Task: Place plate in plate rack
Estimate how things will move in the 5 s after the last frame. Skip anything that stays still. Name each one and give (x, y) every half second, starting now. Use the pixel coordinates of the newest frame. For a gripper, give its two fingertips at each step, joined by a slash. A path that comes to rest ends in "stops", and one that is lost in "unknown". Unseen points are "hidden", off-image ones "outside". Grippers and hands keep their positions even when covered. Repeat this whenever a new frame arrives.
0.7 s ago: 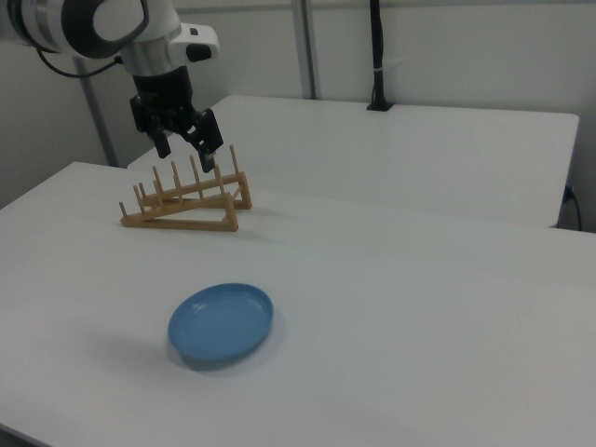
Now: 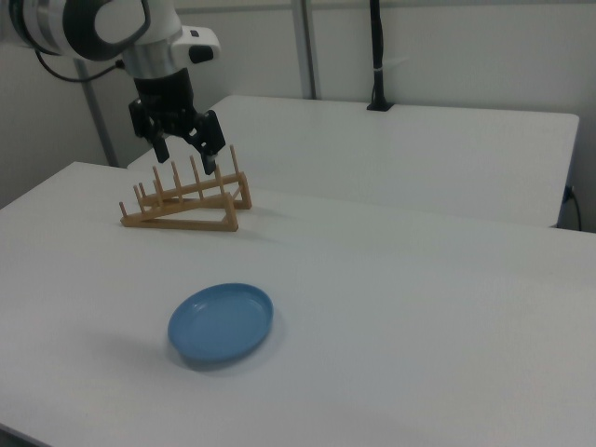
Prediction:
blue plate: (221, 322) (221, 322) (221, 322) (221, 322) (222, 321) (221, 295) (220, 254) (219, 213) (222, 172) (225, 131) (225, 101)
gripper: (210, 172)/(167, 162) (228, 243)/(180, 236) (269, 310)/(226, 299) (279, 336)/(239, 323) (274, 347)/(248, 337) (266, 329)/(259, 326) (255, 246)/(252, 245) (252, 199)/(249, 197) (218, 124)/(215, 123) (222, 110)/(220, 109) (211, 107)/(210, 106)

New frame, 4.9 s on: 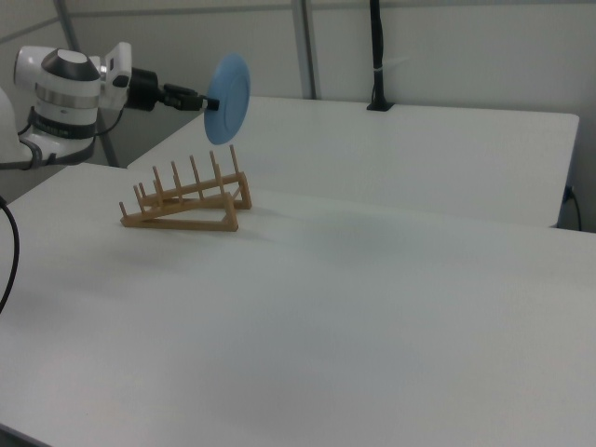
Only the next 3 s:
blue plate: (227, 99) (217, 111) (208, 123) (210, 136) (213, 149) (214, 156) (214, 156)
gripper: (217, 105)/(216, 104) (197, 112)/(196, 111) (199, 129)/(198, 129) (202, 139)/(201, 139) (205, 154)/(204, 154) (202, 145)/(191, 136) (153, 125)/(146, 104)

